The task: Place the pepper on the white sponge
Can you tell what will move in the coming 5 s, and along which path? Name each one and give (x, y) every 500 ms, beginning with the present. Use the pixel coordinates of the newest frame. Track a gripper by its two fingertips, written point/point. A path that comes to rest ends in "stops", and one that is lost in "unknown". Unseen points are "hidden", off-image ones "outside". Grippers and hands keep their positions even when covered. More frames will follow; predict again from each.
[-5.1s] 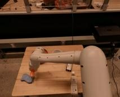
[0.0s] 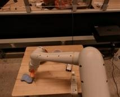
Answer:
orange pepper: (33, 74) (32, 74) (32, 74) (31, 75) (31, 75) (31, 75) (30, 76) (30, 76) (29, 76) (29, 76) (27, 78)
robot's right gripper: (32, 72)/(28, 72) (32, 72)/(28, 72) (32, 72)/(28, 72) (32, 72)/(28, 72) (32, 72)/(28, 72) (32, 72)/(28, 72) (32, 72)/(28, 72) (32, 72)/(28, 72) (32, 72)/(28, 72) (32, 72)/(25, 73) (24, 76)/(23, 76)

